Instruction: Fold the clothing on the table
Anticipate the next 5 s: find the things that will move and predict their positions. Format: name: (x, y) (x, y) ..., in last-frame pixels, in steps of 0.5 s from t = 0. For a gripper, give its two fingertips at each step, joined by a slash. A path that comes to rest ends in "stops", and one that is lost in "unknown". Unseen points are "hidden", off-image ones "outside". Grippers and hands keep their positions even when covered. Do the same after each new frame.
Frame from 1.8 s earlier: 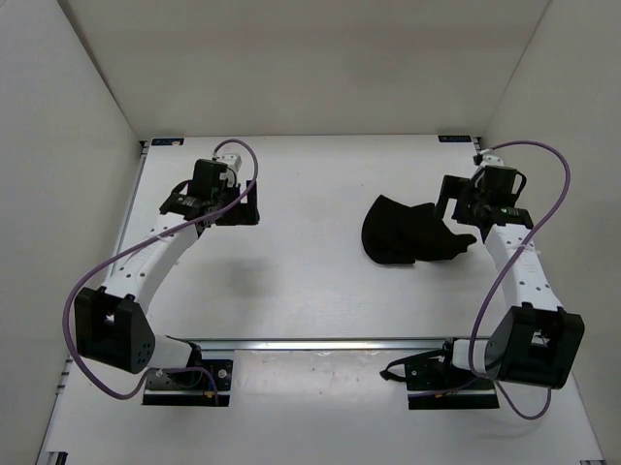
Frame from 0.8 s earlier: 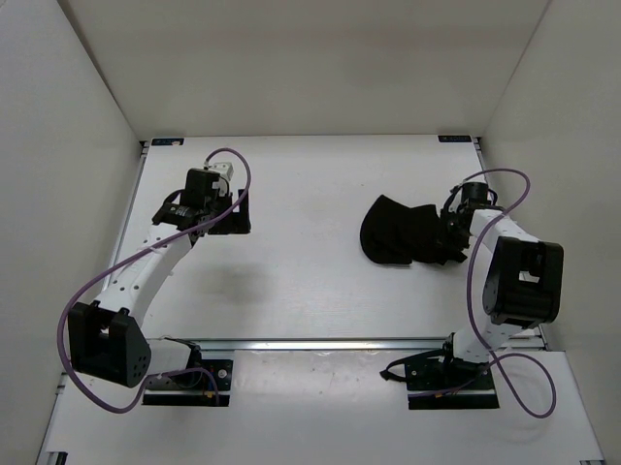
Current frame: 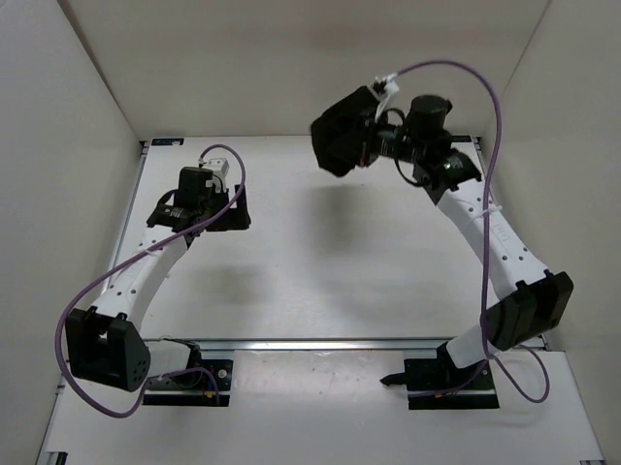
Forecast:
black skirt: (340, 136) (301, 263) (300, 265) (300, 265) (300, 265) (300, 265) (302, 268) (301, 277) (296, 281) stops
robot's left gripper: (218, 219)/(251, 218) (219, 217)/(252, 216) (238, 237)/(267, 235) (269, 244)/(291, 242) (276, 246)/(293, 244) (290, 243)/(290, 243) (293, 287)/(293, 287) (273, 327)/(284, 329) (249, 264)/(273, 256) (229, 258)/(252, 245) (237, 262)/(258, 249)
robot's right gripper: (330, 150)/(330, 150) (336, 256)/(348, 255) (347, 231)/(363, 231) (343, 247)/(358, 247) (348, 252)/(364, 252) (354, 259)/(370, 260) (358, 258)/(375, 261) (356, 260)/(374, 263) (342, 222)/(360, 221) (316, 229)/(331, 223) (318, 230)/(326, 227)

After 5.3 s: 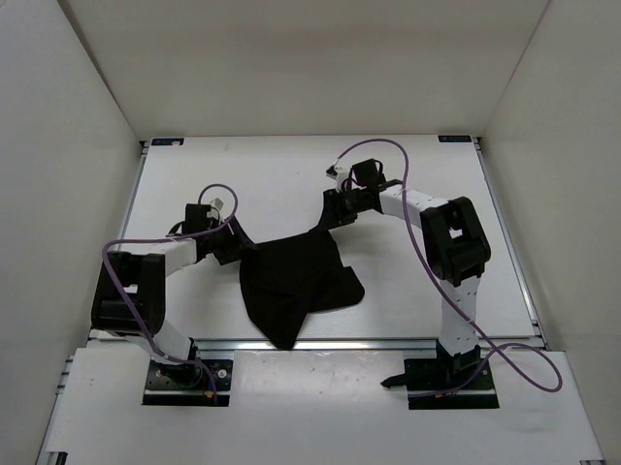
black skirt: (296, 281) (298, 267) (321, 116) (323, 251) (316, 274) (308, 269) (308, 268) (308, 268) (309, 267) (315, 254) (323, 235)
robot's left gripper: (243, 257)/(257, 248) (253, 237)/(253, 237) (267, 104)/(267, 104) (282, 259)/(283, 259) (267, 260)/(268, 259) (265, 245)/(266, 244) (248, 232)/(275, 226) (264, 258)/(264, 258) (252, 275)/(252, 275) (260, 271)/(260, 271) (291, 264)/(291, 264)
robot's right gripper: (318, 230)/(323, 229) (324, 213)/(324, 213) (379, 102)/(379, 102) (371, 267)/(371, 267) (366, 255)/(366, 255) (359, 237)/(360, 236) (357, 233)/(376, 231) (357, 272)/(378, 271) (356, 264)/(362, 264) (363, 260)/(363, 260) (341, 212)/(341, 212)

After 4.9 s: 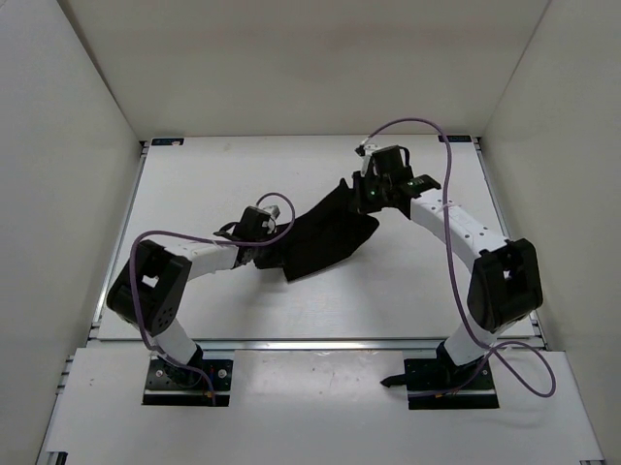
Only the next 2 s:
robot's left gripper: (285, 266)/(285, 266) (301, 261)/(301, 261) (298, 261)/(298, 261) (263, 234)/(287, 226) (235, 237)/(263, 229)
robot's right gripper: (349, 210)/(349, 210) (314, 238)/(314, 238) (304, 221)/(319, 220) (333, 242)/(334, 242) (332, 248)/(341, 247)

